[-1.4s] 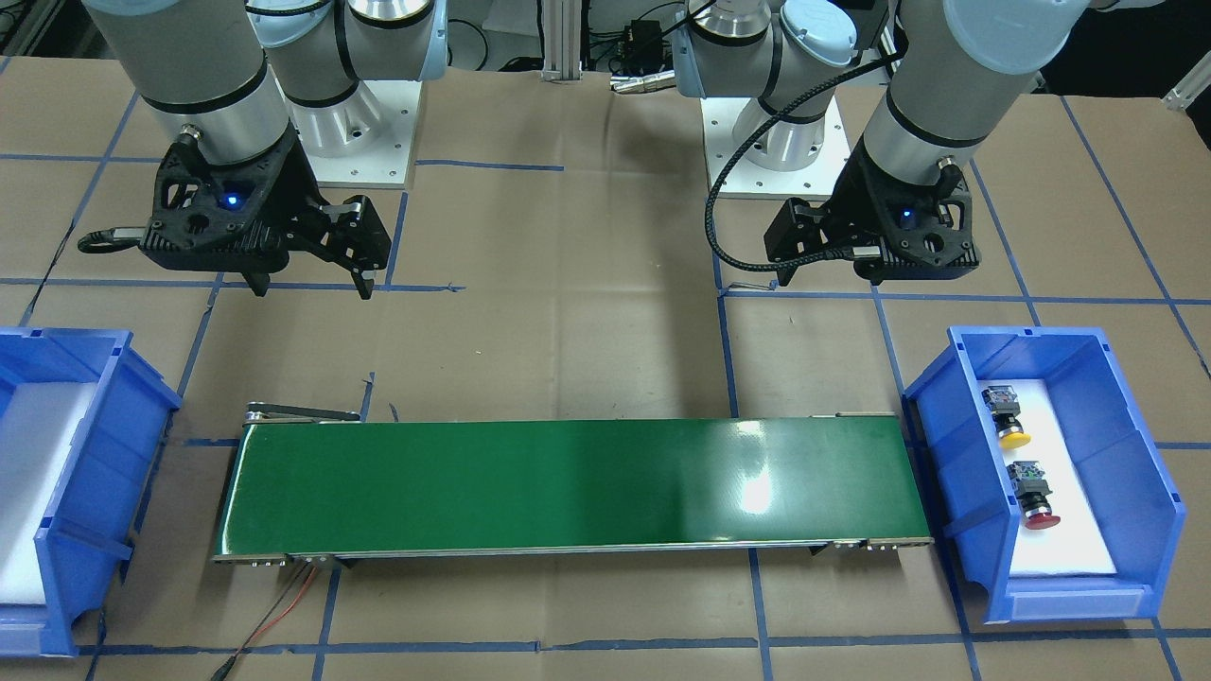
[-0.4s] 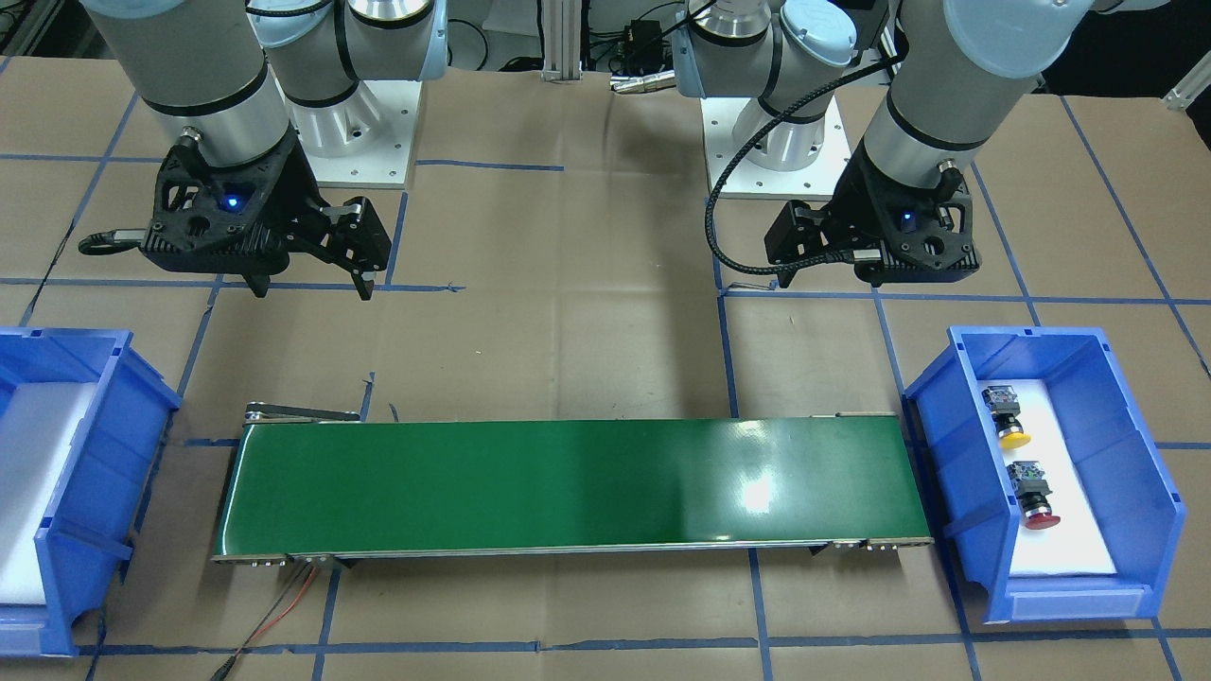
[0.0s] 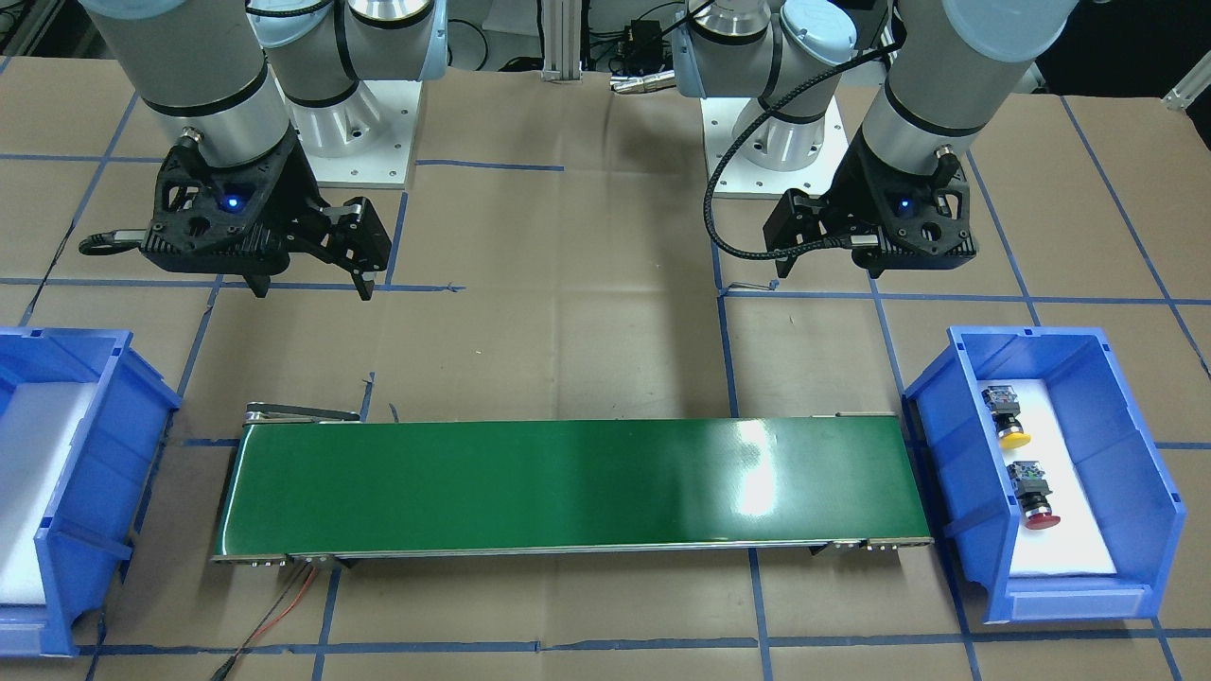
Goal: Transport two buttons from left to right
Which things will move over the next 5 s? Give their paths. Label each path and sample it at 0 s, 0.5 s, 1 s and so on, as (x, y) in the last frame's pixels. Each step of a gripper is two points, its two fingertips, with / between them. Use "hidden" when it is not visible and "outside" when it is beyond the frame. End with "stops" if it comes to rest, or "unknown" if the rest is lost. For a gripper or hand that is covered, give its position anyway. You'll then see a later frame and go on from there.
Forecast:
yellow push button: (1007, 416) (1007, 416) (1007, 416) (1007, 416) (1007, 416) (1007, 416) (1007, 416) (1007, 416) (1022, 415) (1042, 413) (1005, 424)
robot's left gripper: (865, 273)/(782, 273) (918, 281)/(836, 282) (1065, 285)/(989, 286) (1121, 309)/(1052, 310) (1110, 357)/(1043, 358) (1080, 390)/(1015, 389) (1044, 410)/(983, 409) (1017, 410)/(957, 409) (1010, 413)/(970, 412) (1037, 410)/(1009, 410) (1092, 396)/(1061, 396)

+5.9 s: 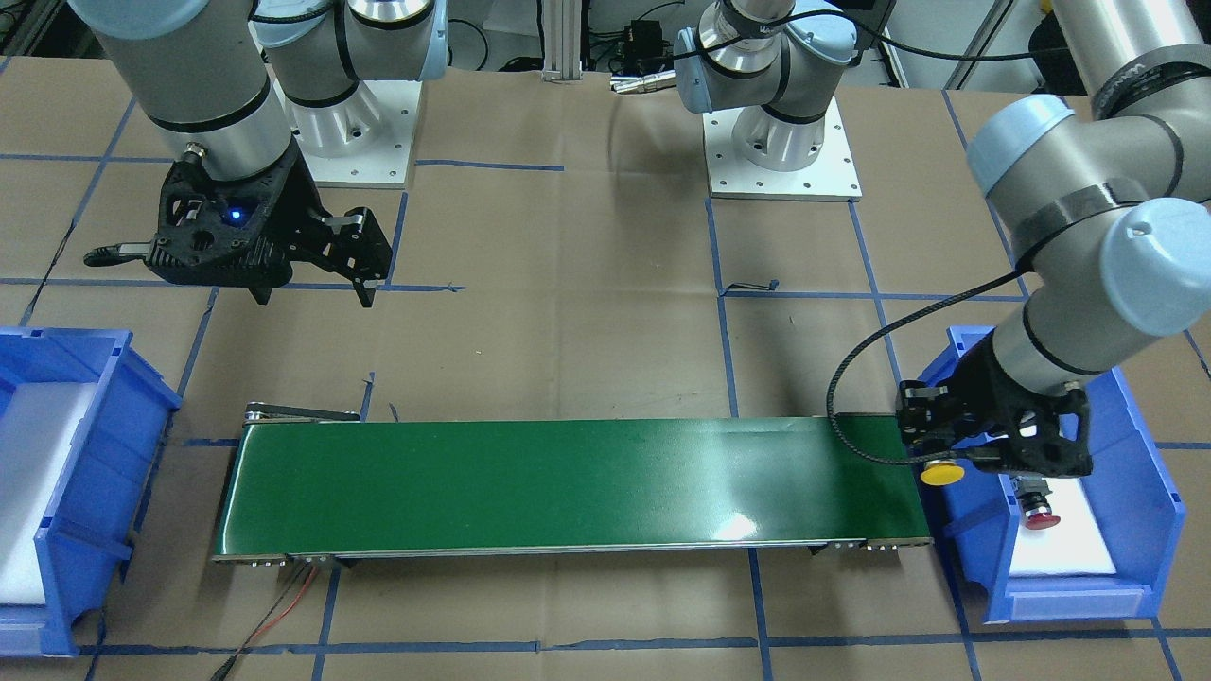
yellow push button: (935, 446) (896, 462) (856, 478) (820, 492) (805, 491) (790, 490) (775, 488) (760, 488) (744, 488) (727, 489) (711, 490)
robot's left gripper: (936, 439)/(902, 436) (854, 451)/(822, 448) (834, 475)/(803, 473) (851, 479)/(801, 477) (897, 458)/(819, 456) (948, 454)/(864, 452) (1070, 449)/(988, 446) (1136, 440)/(1058, 434) (1119, 467)/(1045, 461) (1090, 486)/(1020, 482) (1072, 496)/(1006, 493)

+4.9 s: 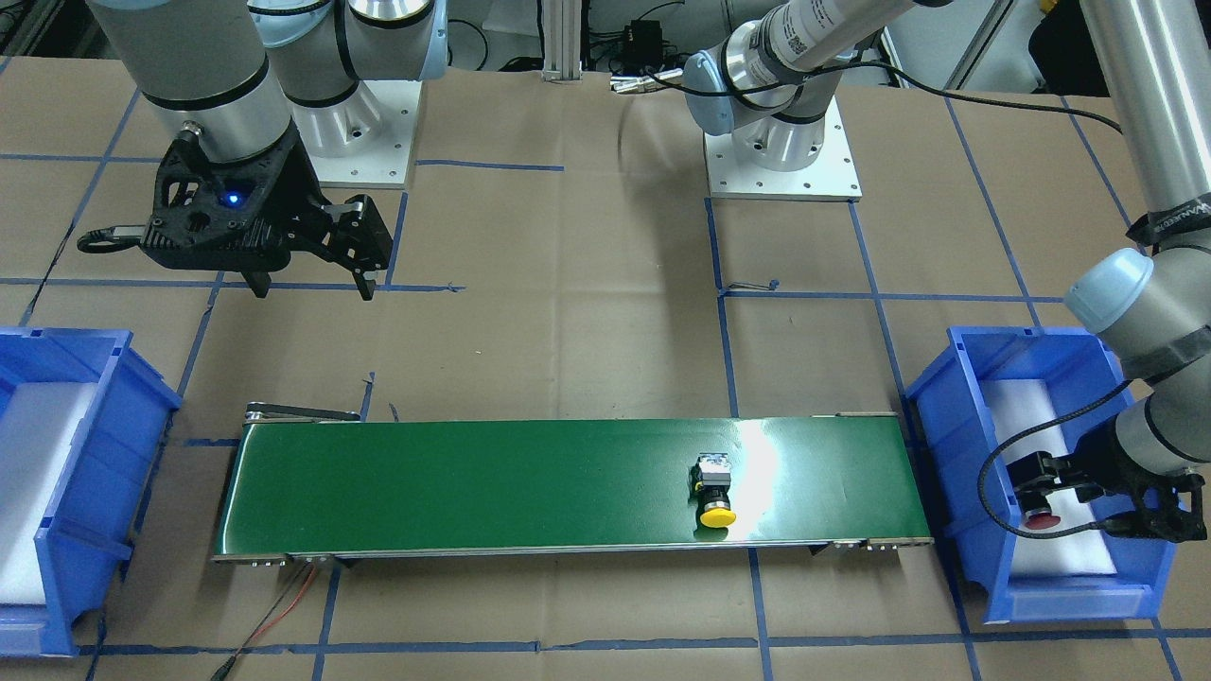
yellow push button: (713, 490) (696, 491) (679, 491) (662, 492) (645, 492) (627, 492) (609, 492) (592, 492) (574, 492) (556, 492) (538, 493)
red push button: (1031, 494) (1054, 485) (1076, 476) (1096, 460) (1111, 432) (1077, 425) (1016, 430) (955, 436) (900, 441) (889, 449) (880, 459)
robot's left gripper: (1074, 496)/(1007, 492) (1060, 499)/(1009, 497) (1068, 499)/(1038, 498) (1122, 460)/(1089, 458) (1134, 432)/(1099, 430) (1092, 431)/(1057, 429) (1025, 442)/(990, 440) (948, 447)/(912, 446) (914, 444)/(879, 442) (894, 458)/(862, 457) (885, 471)/(853, 471)

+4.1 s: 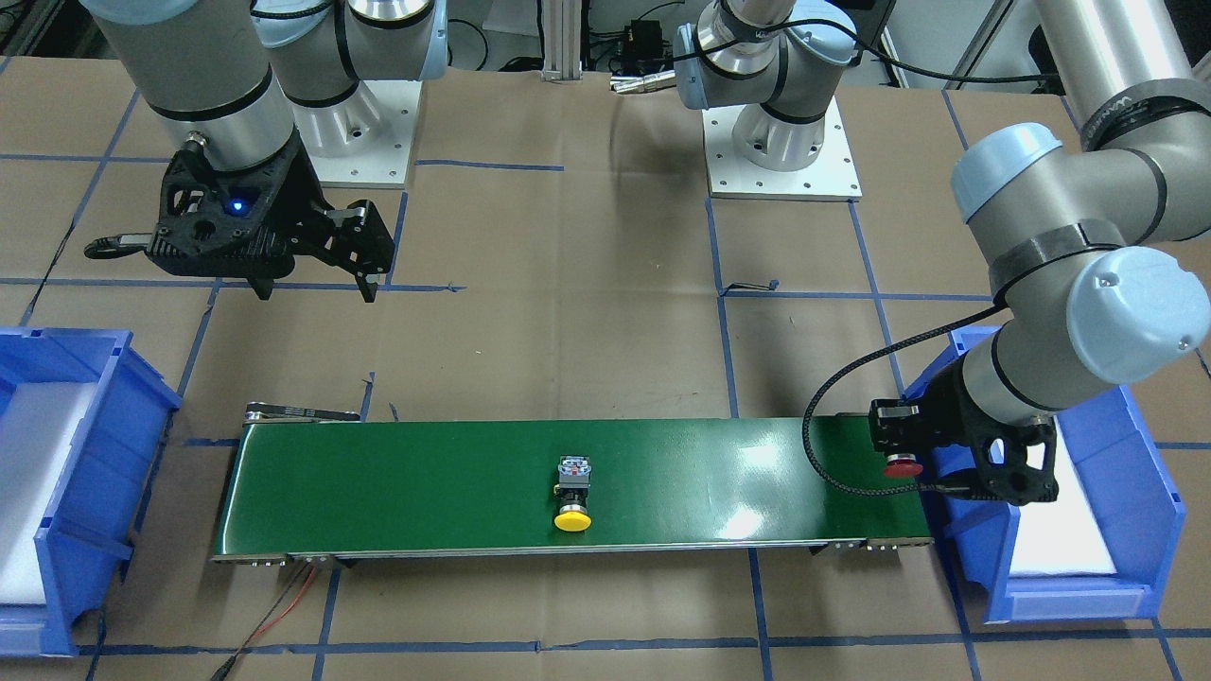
yellow push button: (571, 492) (554, 492) (536, 493) (518, 494) (499, 494) (479, 494) (458, 496) (438, 496) (419, 497) (401, 497) (389, 494)
red push button: (897, 441) (888, 451) (879, 460) (869, 469) (852, 471) (834, 471) (815, 471) (798, 472) (780, 472) (763, 473) (744, 474)
robot's left gripper: (911, 445)/(877, 443) (892, 461)/(860, 460) (884, 472)/(853, 471) (884, 472)/(851, 472) (915, 472)/(849, 473) (940, 434)/(861, 436) (896, 357)/(810, 354) (865, 303)/(779, 298) (863, 289)/(777, 284) stops
robot's right gripper: (369, 296)/(275, 293) (370, 297)/(276, 294) (370, 298)/(276, 295) (370, 298)/(276, 295) (369, 298)/(275, 295) (371, 302)/(277, 299) (375, 367)/(282, 365) (381, 434)/(290, 432) (385, 485)/(297, 484) (397, 494)/(314, 492) (405, 501)/(325, 498)

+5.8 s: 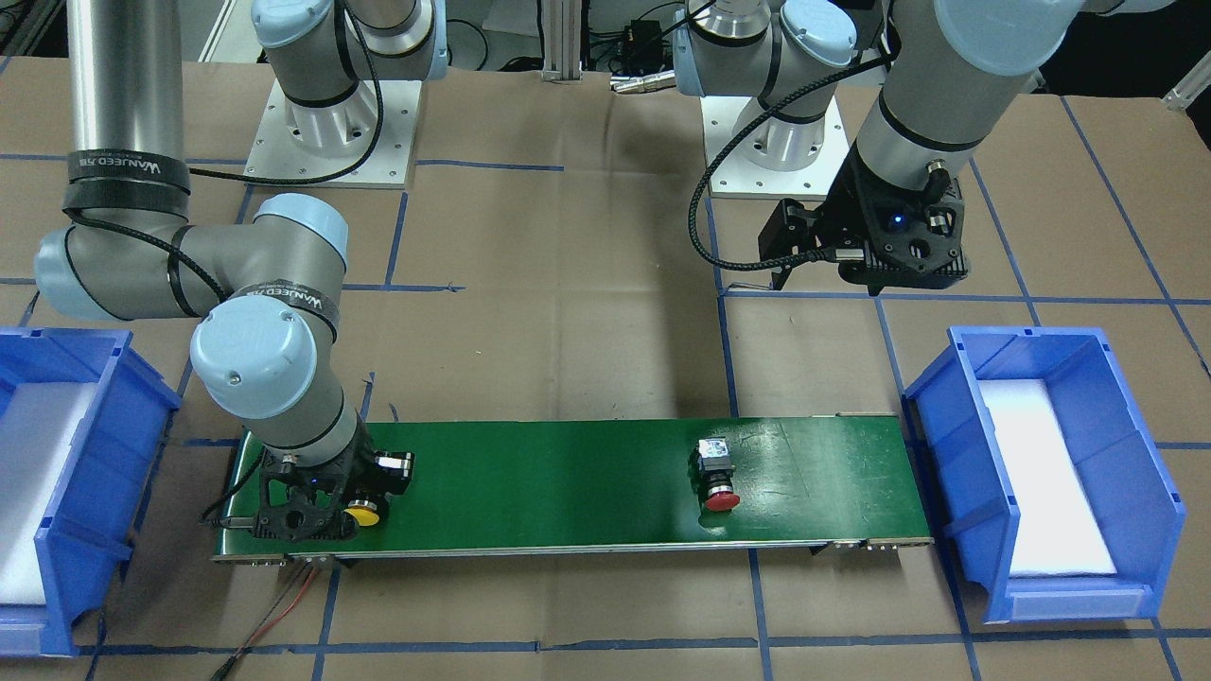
yellow push button: (369, 490) (237, 476) hidden hidden hidden (59, 422) stops
red push button: (715, 475) (698, 475) (681, 475) (663, 475) (646, 475) (629, 475) (611, 476) (594, 477) (578, 477) (561, 477) (544, 477)
robot's right gripper: (385, 495)/(348, 494) (288, 488)/(247, 486) (84, 459)/(38, 458) outside (47, 425)/(10, 426) (82, 432)/(49, 433) (92, 429)/(33, 431) (61, 438)/outside (32, 429)/outside (192, 355)/(104, 333) (327, 342)/(239, 324)

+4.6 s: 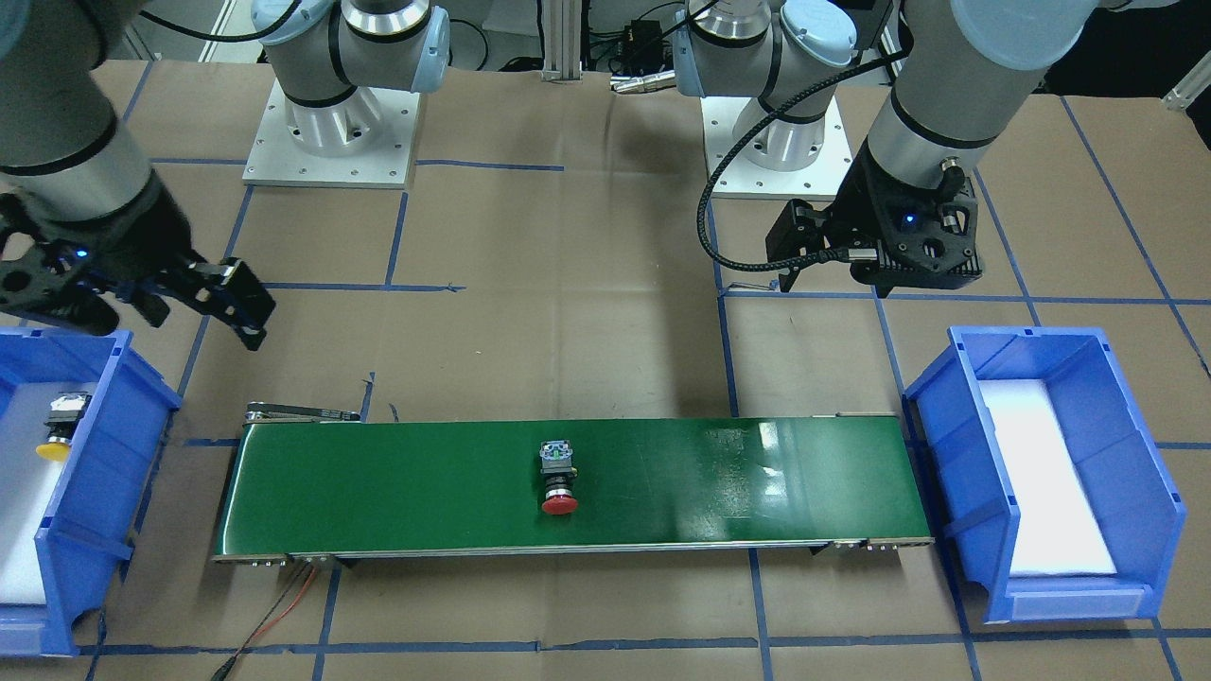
red push button: (556, 477) (539, 478) (522, 478) (505, 479) (489, 479) (472, 479) (454, 479) (436, 479) (418, 480) (400, 481) (381, 482)
robot's right gripper: (251, 345)/(163, 323) (333, 345)/(245, 327) (335, 348)/(248, 330) (337, 349)/(249, 332) (338, 362)/(250, 345) (345, 425)/(260, 409) (353, 444)/(270, 428) (359, 466)/(277, 451) (365, 480)/(285, 464) stops

